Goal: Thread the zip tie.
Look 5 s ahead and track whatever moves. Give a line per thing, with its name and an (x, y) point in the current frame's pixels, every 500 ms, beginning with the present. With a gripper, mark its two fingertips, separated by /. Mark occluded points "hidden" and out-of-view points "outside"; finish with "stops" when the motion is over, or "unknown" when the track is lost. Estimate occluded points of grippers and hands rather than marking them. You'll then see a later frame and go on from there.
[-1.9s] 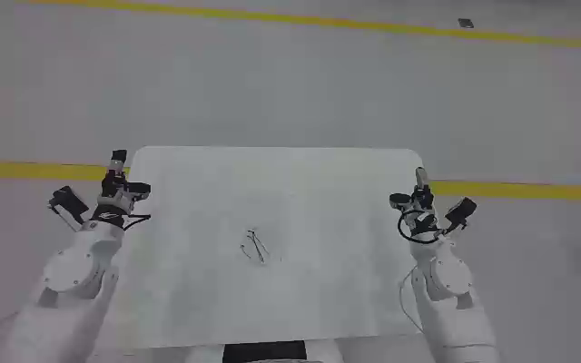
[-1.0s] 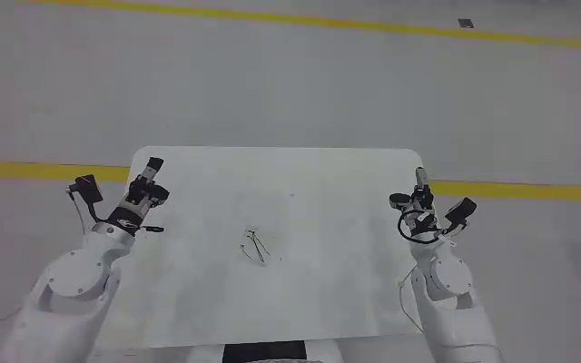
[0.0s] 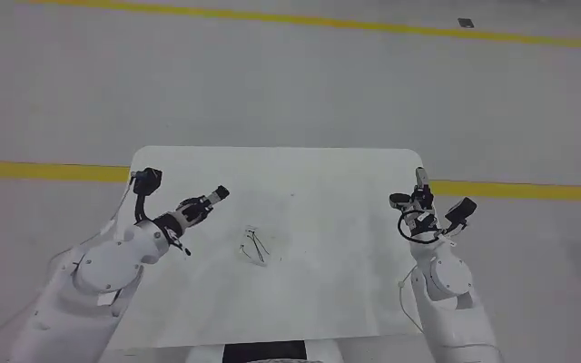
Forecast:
left gripper: (225, 190)/(208, 210) (240, 213)/(222, 227) (252, 234)/(233, 241) (252, 240)/(234, 246) (252, 246)/(234, 251) (249, 242)/(234, 247) (262, 249)/(247, 251) (269, 249)/(254, 249) (273, 250)/(258, 250) (278, 252)/(262, 251) (272, 250)/(261, 249)

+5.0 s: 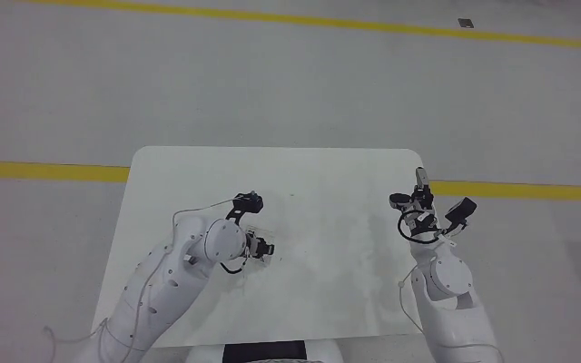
left gripper: (272, 250)/(261, 249) (266, 248)/(255, 248) (260, 240)/(251, 240) (261, 243)/(253, 243) (263, 245)/(255, 245) (263, 245)/(256, 245) (263, 244)/(256, 245) (263, 243)/(257, 244) (262, 242)/(257, 243) (260, 242)/(255, 242) (255, 241)/(250, 241)

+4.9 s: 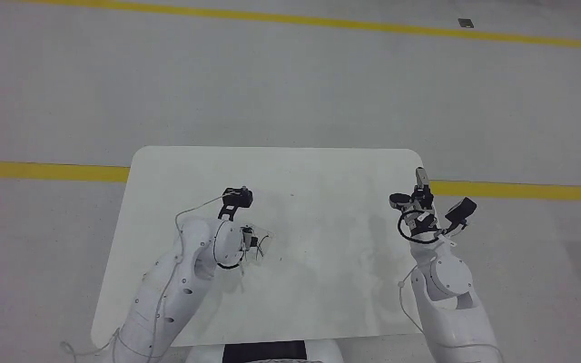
black zip tie: (251, 243) (243, 243) (239, 247) (236, 252) (233, 250) (229, 240) (225, 235) stops
left gripper: (257, 241)/(251, 241) (246, 240)/(244, 240) (241, 245)/(240, 244) (237, 249)/(236, 249) (233, 246)/(233, 247) (229, 235)/(230, 236) (224, 230)/(226, 231) stops
right gripper: (420, 169)/(393, 200) (420, 169)/(393, 200) (420, 169)/(393, 200) (420, 169)/(393, 200) (420, 169)/(393, 200) (420, 169)/(393, 200) (411, 168)/(387, 198) (389, 167)/(371, 194) (367, 165)/(355, 190) (348, 164)/(341, 187) (318, 168)/(318, 190)

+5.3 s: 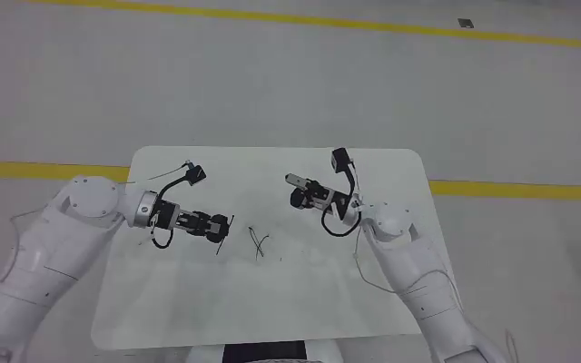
black zip tie: (225, 235) (232, 232) (247, 233) stops
left gripper: (224, 230)/(226, 231) (231, 227)/(233, 229) (245, 228)/(247, 230) stops
right gripper: (287, 177)/(293, 197) (283, 181)/(290, 201) (282, 181)/(287, 203) (273, 181)/(272, 207) (273, 179)/(267, 209) (274, 177)/(265, 211) (266, 185)/(259, 215) (258, 197)/(256, 216) (255, 204)/(255, 216) (254, 209)/(254, 217) (253, 213)/(253, 218)

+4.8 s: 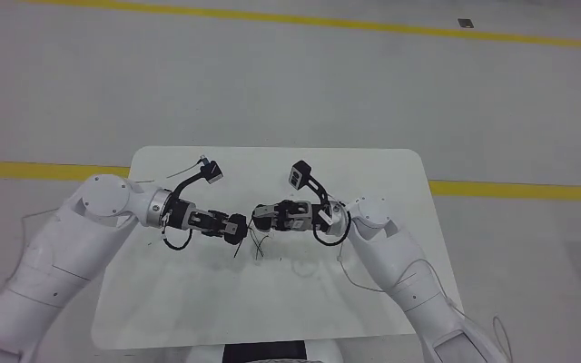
black zip tie: (244, 236) (244, 236) (244, 236) (255, 210) (262, 190) (267, 176) (266, 173) (257, 176) (253, 181) (250, 185) (249, 188)
left gripper: (241, 230)/(244, 232) (241, 230)/(244, 232) (241, 230)/(244, 232) (243, 227)/(243, 228) (234, 209)/(238, 212) (226, 186)/(236, 200) (226, 178)/(237, 198) (230, 173)/(243, 196) (233, 172)/(246, 197) (237, 173)/(249, 197) (240, 173)/(251, 198)
right gripper: (254, 211)/(254, 218) (252, 214)/(252, 218) (253, 213)/(253, 217) (264, 194)/(264, 198) (274, 176)/(274, 181) (282, 165)/(281, 171) (282, 163)/(280, 170) (273, 167)/(272, 173) (269, 172)/(267, 178) (265, 177)/(263, 182) (263, 180)/(261, 186)

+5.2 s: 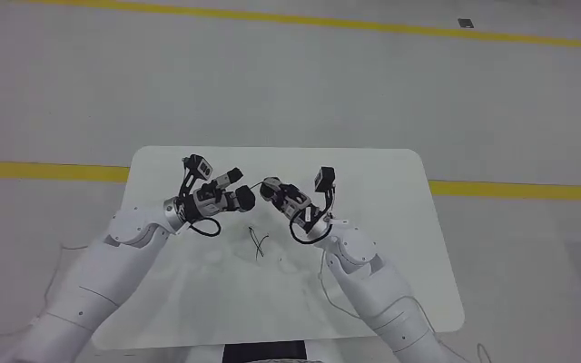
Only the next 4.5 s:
black zip tie: (251, 188) (249, 190) (246, 190) (246, 190) (246, 189) (245, 188) (241, 190) (234, 197) (230, 203) (226, 209)
left gripper: (241, 172)/(251, 197) (244, 172)/(252, 193) (248, 176)/(253, 192) (251, 179)/(253, 191) (251, 182)/(253, 190) (249, 186)/(252, 189) (244, 189)/(248, 191) (236, 195)/(240, 197) (232, 200)/(236, 203) (228, 206)/(231, 209)
right gripper: (265, 180)/(262, 186) (266, 183)/(264, 189) (263, 184)/(261, 190) (263, 184)/(261, 190) (263, 183)/(261, 189) (263, 182)/(261, 189) (266, 178)/(263, 194) (271, 173)/(265, 202) (266, 177)/(260, 206) (262, 182)/(255, 211)

